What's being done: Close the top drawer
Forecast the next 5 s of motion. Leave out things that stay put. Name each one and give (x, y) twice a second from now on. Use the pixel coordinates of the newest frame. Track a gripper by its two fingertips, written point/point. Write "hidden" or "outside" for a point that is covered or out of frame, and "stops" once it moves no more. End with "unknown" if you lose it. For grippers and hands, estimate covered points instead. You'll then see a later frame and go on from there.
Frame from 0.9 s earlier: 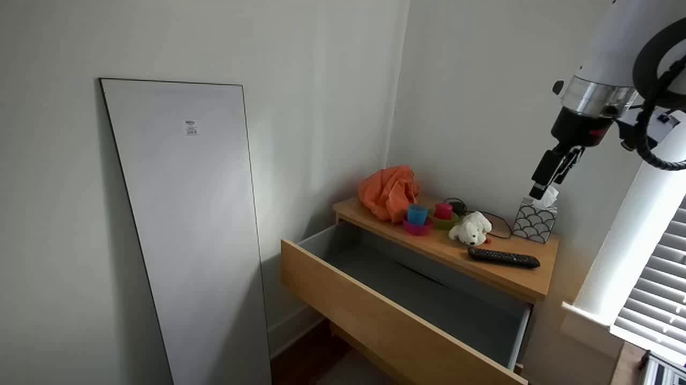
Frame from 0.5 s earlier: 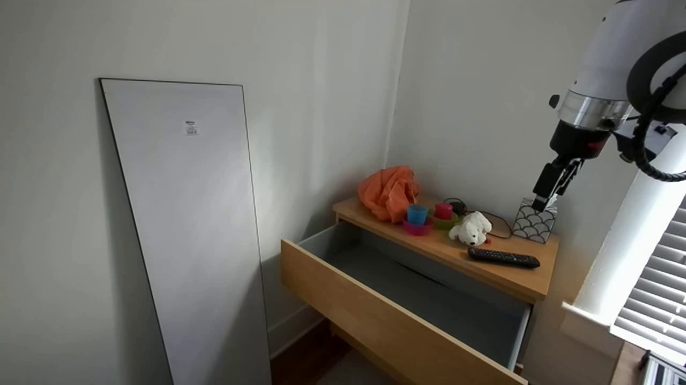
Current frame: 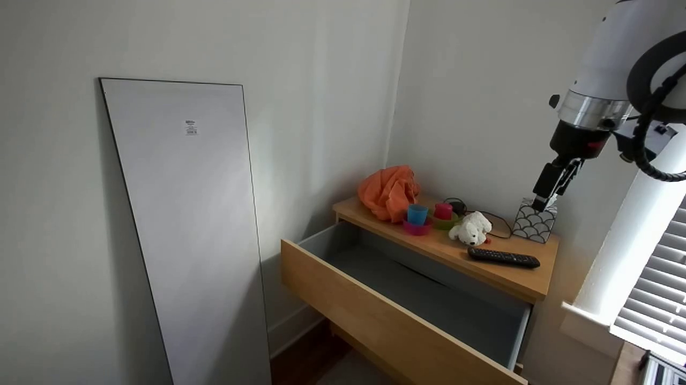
gripper: (554, 193)/(537, 209) (552, 192)/(535, 207) (516, 227)/(506, 246) (462, 265)/(453, 288) (445, 275)/(435, 299) (433, 273)/(422, 296) (409, 290)/(400, 308) (394, 310)/(392, 316) (391, 313)/(391, 314) (387, 309)/(387, 309) (394, 301)/(394, 301)

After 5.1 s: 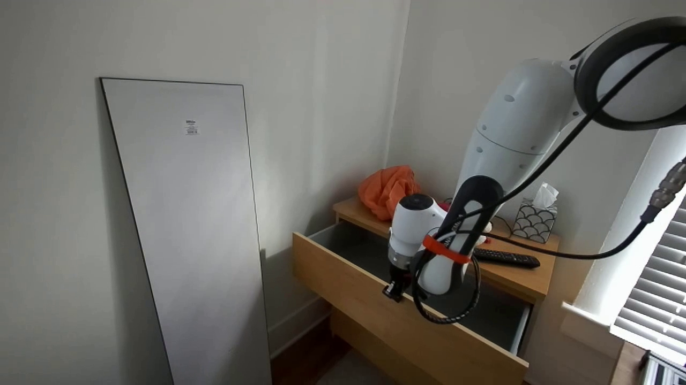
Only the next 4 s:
wooden drawer with grey interior: (419, 303) (431, 288) (436, 282) (436, 282) (440, 279) stops
gripper: (396, 299)/(396, 300) (419, 279)/(419, 279) (430, 274)/(430, 274) (430, 275)/(430, 275) (432, 270)/(432, 270) (430, 271)/(430, 271) (423, 265)/(423, 265) (425, 219)/(412, 223) (448, 176)/(423, 176)

